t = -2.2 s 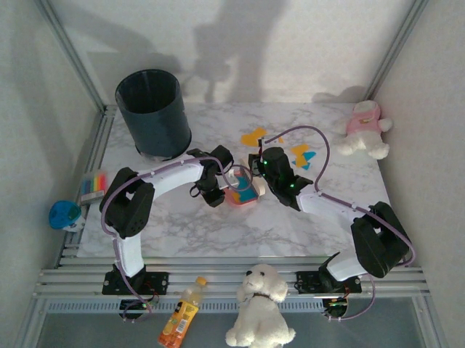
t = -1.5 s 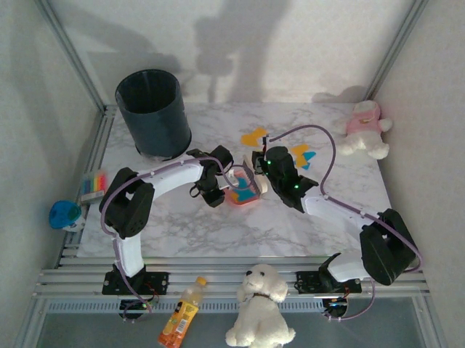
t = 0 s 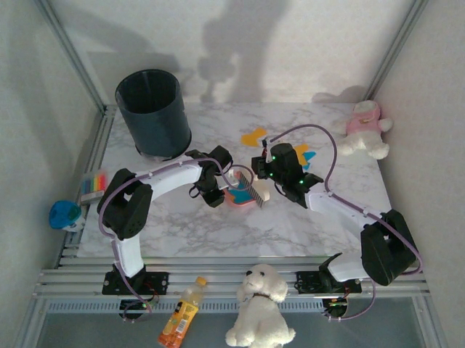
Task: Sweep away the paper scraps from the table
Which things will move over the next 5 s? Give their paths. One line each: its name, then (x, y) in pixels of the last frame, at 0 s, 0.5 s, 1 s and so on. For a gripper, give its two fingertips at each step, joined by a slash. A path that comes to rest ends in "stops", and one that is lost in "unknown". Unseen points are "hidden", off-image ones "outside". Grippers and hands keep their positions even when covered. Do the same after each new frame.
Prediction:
pink dustpan: (239, 189) (241, 184) (239, 165) (233, 138) (215, 116) (193, 95) (176, 79) (165, 68) (157, 64) (152, 67) (151, 69)
beige hand brush: (256, 187) (267, 176) (278, 175) (279, 178) (279, 180) stops
large blue paper scrap: (240, 192) (242, 187) (241, 168) (234, 142) (216, 120) (194, 99) (176, 83) (169, 77) hidden hidden hidden
small orange paper scrap: (230, 196) (234, 193) (233, 175) (228, 152) (212, 130) (198, 115) hidden hidden hidden hidden hidden
robot's left gripper: (214, 198)/(217, 203) (216, 194)/(219, 199) (215, 180)/(218, 185) (212, 156)/(216, 160) (200, 140)/(205, 142) (185, 126)/(189, 127) (174, 108)/(177, 107) (168, 102)/(170, 99) (166, 90)/(165, 86) (164, 90)/(161, 86) (167, 90)/(163, 86)
robot's right gripper: (255, 159)/(260, 159) (268, 151)/(273, 151) (282, 150)/(288, 151) (280, 155)/(286, 155) (279, 156)/(284, 157) stops

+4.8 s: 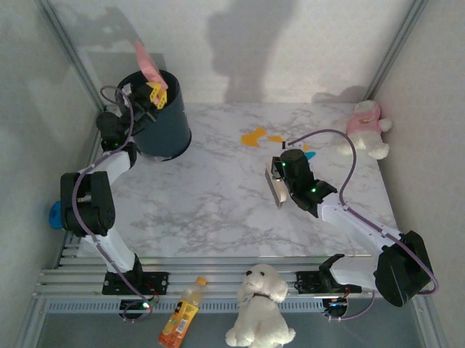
pink dustpan: (150, 68) (154, 70) (162, 62) (198, 91) (217, 130) (224, 158) (228, 173) (231, 181) (232, 185) (233, 187) (234, 189)
beige hand brush: (278, 183) (278, 183) (279, 180) (280, 173) (271, 151) (260, 131) (260, 128) (270, 138) (282, 151) (289, 155) (304, 151)
large orange paper scrap: (253, 137) (253, 137) (253, 137) (253, 137) (253, 137) (253, 137) (253, 137) (259, 144) (270, 155) (276, 162) (277, 162)
narrow orange paper scrap: (275, 138) (275, 138) (275, 138) (275, 138) (275, 138) (275, 138) (275, 138) (276, 139) (279, 141) (284, 149) (285, 149)
robot's left gripper: (165, 91)/(161, 86) (169, 93)/(166, 88) (168, 87)/(170, 83) (191, 118)/(196, 118) (200, 155)/(205, 158) (202, 178)/(207, 181) (205, 190)/(209, 194) (207, 195)/(211, 199) (208, 198)/(211, 203) stops
robot's right gripper: (278, 158)/(283, 159) (278, 158)/(283, 159) (281, 156)/(287, 156) (289, 150)/(294, 151) (285, 127)/(290, 129) (273, 107)/(276, 110) (274, 105)/(277, 108) (283, 117)/(286, 120) (298, 131)/(302, 134) (301, 131)/(305, 133) (316, 125)/(321, 127)

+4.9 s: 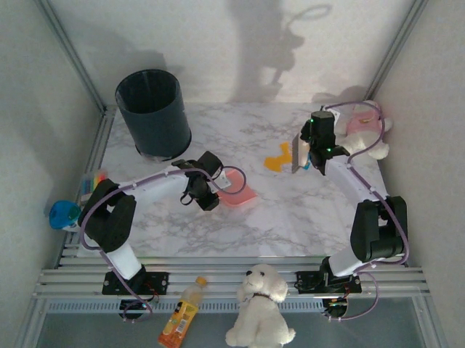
pink dustpan: (234, 189) (236, 189) (240, 186) (243, 185) (244, 184) (244, 183) (244, 183) (245, 183) (244, 184) stops
beige hand brush: (301, 151) (318, 151) (314, 145) (307, 144) (297, 151) (285, 162) (277, 169) (269, 175) (268, 177) (266, 180) (270, 180)
large orange paper scrap: (277, 162) (277, 162) (277, 162) (277, 162) (276, 162) (265, 167) (254, 170) (247, 173) (246, 174) (245, 176) (242, 179)
narrow orange paper scrap: (285, 149) (285, 149) (285, 149) (285, 149) (283, 152) (270, 161) (259, 166) (250, 171) (249, 172) (247, 174) (245, 175)
notched orange paper scrap: (299, 154) (299, 154) (299, 154) (299, 155) (293, 160) (278, 169) (267, 176) (259, 182) (257, 184) (255, 186) (253, 188)
blue paper scrap: (305, 159) (305, 159) (305, 159) (304, 161) (297, 166) (284, 174) (275, 180) (268, 184) (266, 186) stops
robot's left gripper: (209, 200)/(213, 204) (212, 200)/(215, 204) (216, 197)/(219, 201) (219, 194)/(222, 199) (220, 193)/(223, 197) (220, 192)/(223, 196) (220, 191)/(223, 195) (220, 192)/(223, 196) (218, 195)/(221, 199) stops
robot's right gripper: (312, 125)/(317, 127) (323, 122)/(329, 123) (319, 120)/(325, 120) (307, 120)/(312, 119) (289, 131)/(294, 129) (273, 140)/(278, 138) (259, 149)/(264, 146) (255, 150)/(260, 148) (262, 148)/(267, 146) (254, 153)/(259, 151) (251, 154)/(255, 152)

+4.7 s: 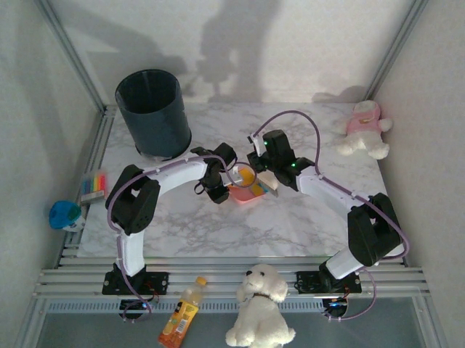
pink dustpan: (243, 186) (242, 188) (240, 189) (239, 195) (241, 198) stops
beige hand brush: (266, 181) (274, 180) (283, 180) (284, 183) (281, 186) (275, 188) (269, 189) (269, 188) (265, 189) stops
large orange paper scrap: (245, 176) (240, 181) (236, 187) (235, 193) (237, 196) stops
narrow orange paper scrap: (246, 174) (245, 177) (243, 180) (242, 186) stops
notched orange paper scrap: (254, 186) (251, 189) (249, 192) (248, 198) stops
blue paper scrap: (264, 188) (265, 187) (266, 186) (266, 186) (266, 186) (261, 188) (254, 191) (251, 191) stops
robot's left gripper: (218, 195)/(221, 199) (218, 196)/(221, 200) (217, 195)/(220, 200) (214, 202)/(217, 207) (216, 205)/(218, 209) stops
robot's right gripper: (251, 155)/(256, 153) (253, 153)/(258, 150) (272, 152)/(278, 150) (278, 155)/(284, 154) (274, 159)/(279, 158) (266, 163)/(271, 161) (258, 165)/(263, 163) (263, 163)/(268, 162) (266, 161)/(272, 160) (256, 164)/(261, 163) (264, 160)/(269, 160)

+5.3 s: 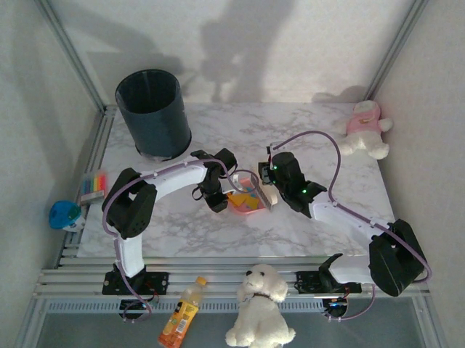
pink dustpan: (243, 197) (244, 196) (245, 193) (242, 182) (238, 161) (234, 139) (224, 119) (205, 100) (187, 80) (168, 73) (167, 72)
beige hand brush: (265, 191) (265, 191) (272, 186) (281, 185) (283, 187) stops
large orange paper scrap: (238, 196) (239, 195) (239, 193) (237, 182) (233, 162) (229, 142) (219, 123) (203, 103) (186, 83) (165, 78) (163, 78)
narrow orange paper scrap: (244, 189) (244, 188) (245, 186) (243, 175) (238, 154) (233, 134) (222, 113) (205, 94) (187, 75) (165, 70) (163, 73)
notched orange paper scrap: (251, 200) (251, 199) (252, 196) (251, 184) (247, 160) (244, 137) (233, 115) (212, 94) (192, 72) (167, 68) (164, 72)
blue paper scrap: (250, 191) (250, 191) (251, 188) (247, 174) (243, 151) (238, 128) (228, 107) (208, 87) (188, 67) (164, 62) (163, 67)
robot's left gripper: (217, 204)/(220, 209) (217, 204)/(220, 209) (219, 202)/(222, 207) (219, 192)/(223, 196) (218, 175)/(222, 179) (216, 158)/(221, 161) (212, 139)/(216, 141) (200, 124)/(204, 125) (186, 111)/(189, 111) (172, 105)/(174, 103) (172, 104)/(173, 101)
robot's right gripper: (263, 163)/(268, 163) (259, 165)/(264, 164) (272, 159)/(278, 159) (287, 162)/(293, 162) stops

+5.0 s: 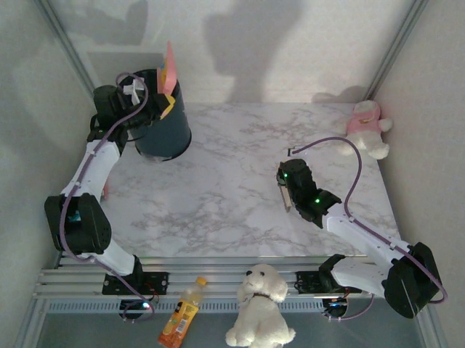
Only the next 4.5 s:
pink dustpan: (167, 72) (166, 72) (162, 71) (160, 71) (156, 74) (153, 77) (152, 79) (152, 71) (159, 69) (178, 78)
robot's left gripper: (172, 104)/(173, 101) (171, 101)/(171, 97) (171, 99)/(171, 94) (170, 97)/(169, 92) (169, 98)/(166, 94) (166, 98)/(162, 94) (164, 98)/(160, 93) (166, 99)/(164, 94) (165, 99)/(167, 95) (181, 107)/(186, 105)

